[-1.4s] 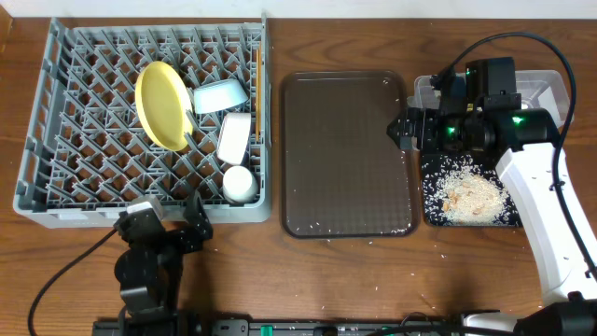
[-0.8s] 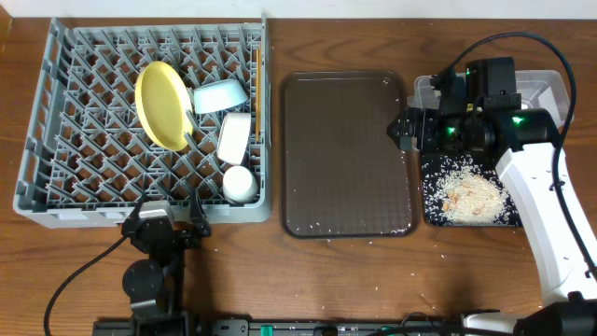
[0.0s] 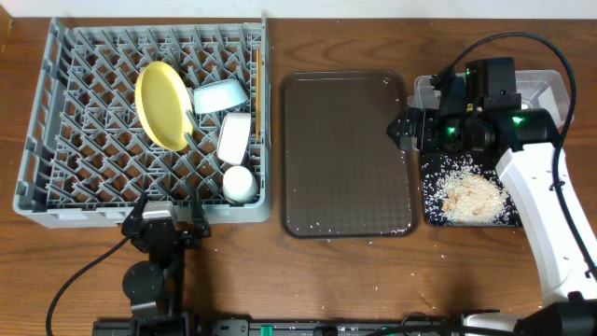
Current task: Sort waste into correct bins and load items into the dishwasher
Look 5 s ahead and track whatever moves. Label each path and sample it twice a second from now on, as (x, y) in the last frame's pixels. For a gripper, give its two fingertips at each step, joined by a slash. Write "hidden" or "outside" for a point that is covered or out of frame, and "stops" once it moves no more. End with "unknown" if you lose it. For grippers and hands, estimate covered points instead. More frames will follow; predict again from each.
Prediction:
robot's right gripper: (390, 129)/(431, 134) (390, 130)/(431, 134) (394, 112)/(439, 102) (398, 150)/(447, 128) (408, 191)/(458, 173) (407, 204)/(456, 186) stops

